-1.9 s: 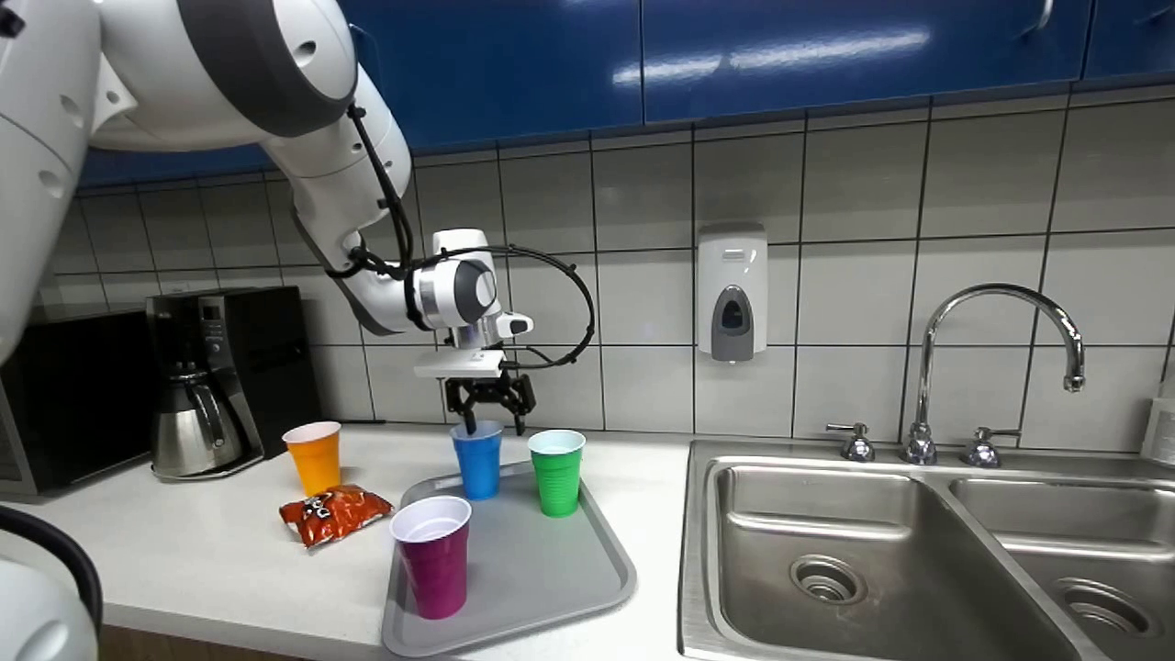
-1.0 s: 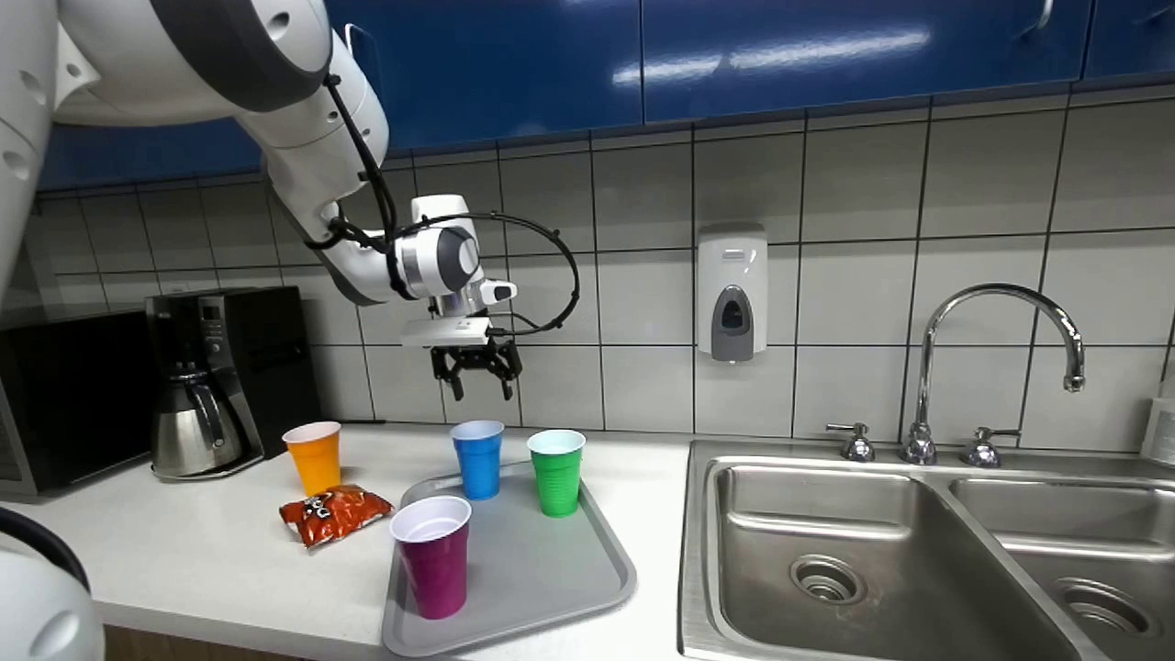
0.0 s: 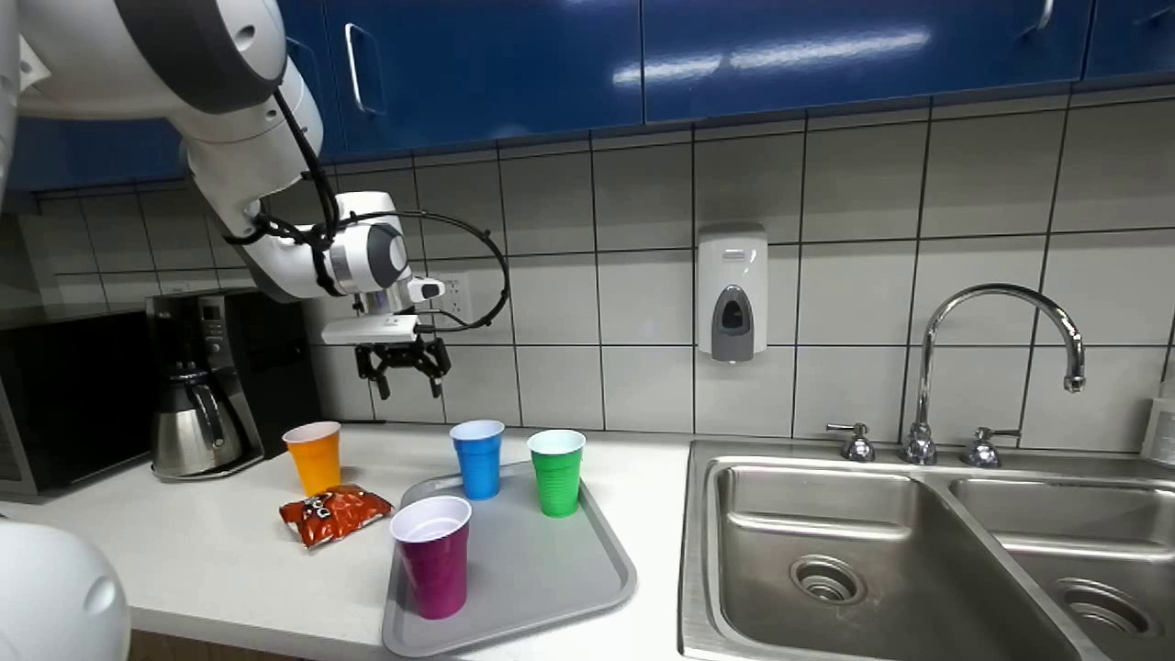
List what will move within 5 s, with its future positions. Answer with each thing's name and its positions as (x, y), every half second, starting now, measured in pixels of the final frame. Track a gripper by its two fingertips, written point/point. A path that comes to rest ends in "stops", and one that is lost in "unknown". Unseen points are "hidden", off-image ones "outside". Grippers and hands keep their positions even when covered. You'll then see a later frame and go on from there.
gripper: (438, 394)/(389, 398) (404, 399)/(356, 401) (404, 401)/(356, 403) (399, 401)/(351, 403) (385, 414)/(336, 416) (371, 418)/(322, 420) (362, 425)/(313, 427) (361, 438)/(313, 440) (358, 443)/(317, 445) (344, 453)/(331, 454) (333, 452)/(332, 452)

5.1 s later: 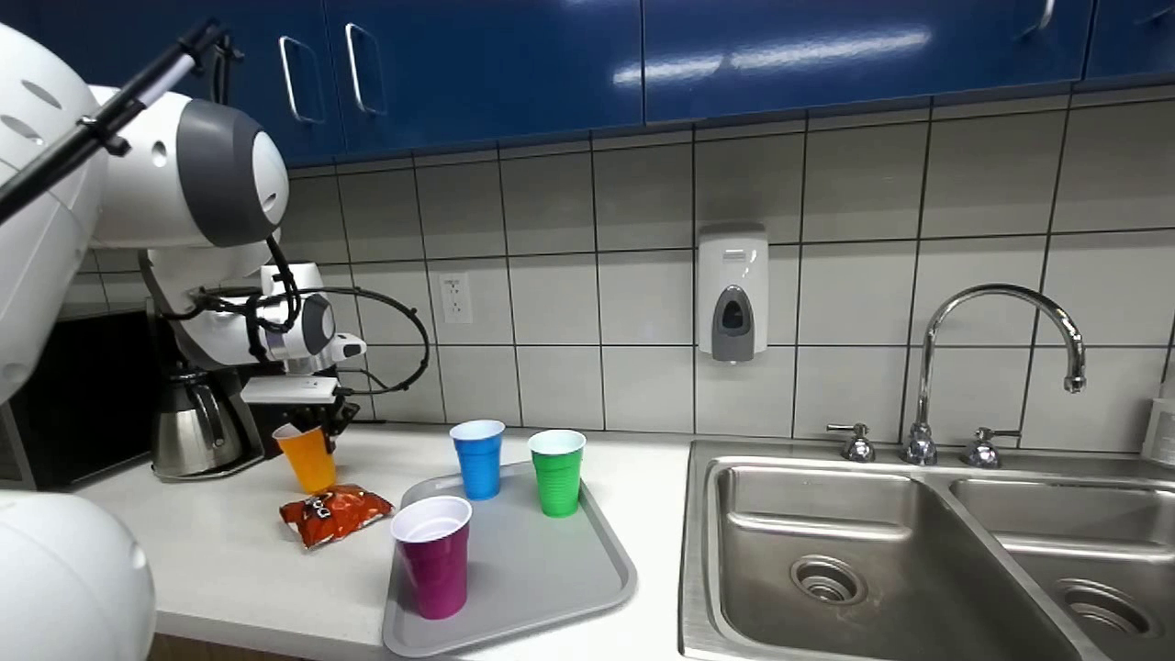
orange plastic cup: (307, 457) (312, 430) (329, 418) (339, 411) (334, 409) (336, 408) (358, 413) (370, 422) (384, 432) (402, 445) (410, 458)
gripper: (332, 450)/(331, 450) (336, 424)/(335, 424) (353, 415)/(352, 415) (370, 405)/(369, 405) (359, 405)/(358, 405) (362, 400)/(361, 400) (384, 406)/(383, 406) (398, 416)/(397, 416) (410, 423)/(409, 423) (429, 436)/(428, 436) (439, 451)/(438, 451)

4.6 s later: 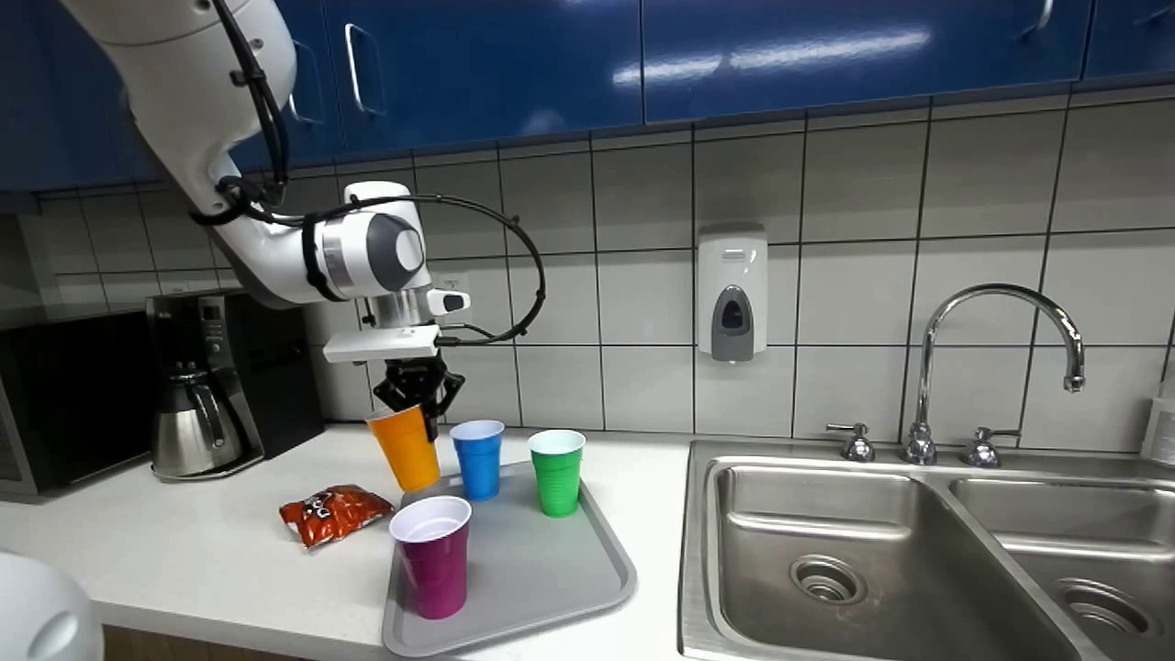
orange plastic cup: (406, 448) (411, 460) (416, 472) (425, 479) (434, 486) stops
gripper: (433, 439)/(431, 439) (439, 455)/(438, 455) (442, 468)/(441, 468) (454, 476)/(453, 476) (463, 482)/(462, 482) (456, 484)/(455, 484) (453, 487)/(451, 487) (467, 478)/(435, 478) (480, 451)/(428, 450) (480, 424)/(429, 423) (473, 403)/(421, 404)

